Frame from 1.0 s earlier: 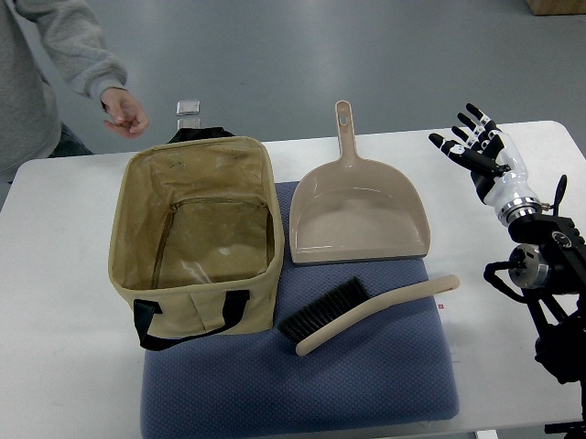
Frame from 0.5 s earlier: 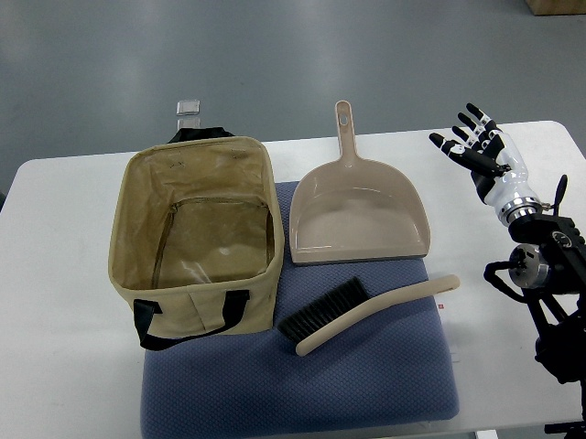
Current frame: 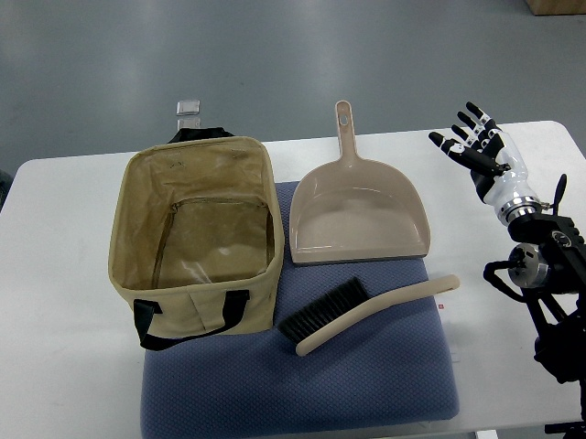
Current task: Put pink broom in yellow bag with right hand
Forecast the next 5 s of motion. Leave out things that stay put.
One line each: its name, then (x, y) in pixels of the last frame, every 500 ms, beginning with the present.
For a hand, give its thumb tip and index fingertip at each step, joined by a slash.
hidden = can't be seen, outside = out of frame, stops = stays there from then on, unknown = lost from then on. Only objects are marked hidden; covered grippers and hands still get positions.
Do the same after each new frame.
pink hand broom with black bristles: (353, 311) (353, 311) (353, 311) (353, 311) (353, 311) (353, 311) (353, 311) (353, 311) (353, 311) (354, 313) (359, 295)
white and black robot hand: (431, 135)/(469, 104) (433, 134)/(471, 103) (433, 129)/(471, 97) (433, 133)/(468, 95) (429, 178)/(444, 126) (416, 271)/(389, 204) (413, 311)/(373, 261) (416, 311)/(381, 277) (418, 305)/(388, 282) (407, 307)/(386, 290) (408, 279)/(393, 265)

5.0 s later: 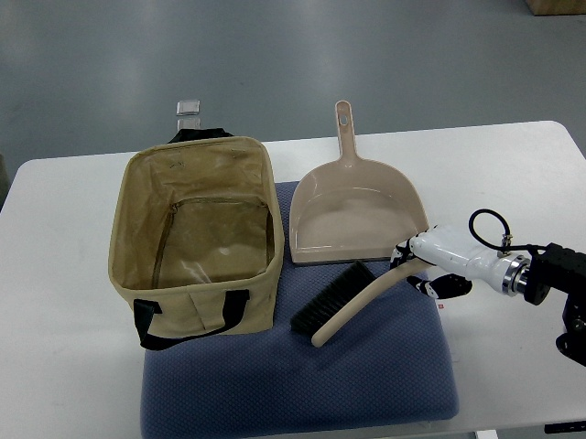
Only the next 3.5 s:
pink hand broom with black bristles: (359, 294) (399, 215) (388, 154) (320, 168) (253, 182) (232, 215) stops
white and black robot hand: (408, 279)/(393, 265) (451, 203)/(436, 190) (446, 138)/(431, 125) (375, 140)/(357, 128) (304, 143)/(284, 131) (287, 156)/(236, 96) (337, 138)/(307, 57) (417, 115)/(444, 42)

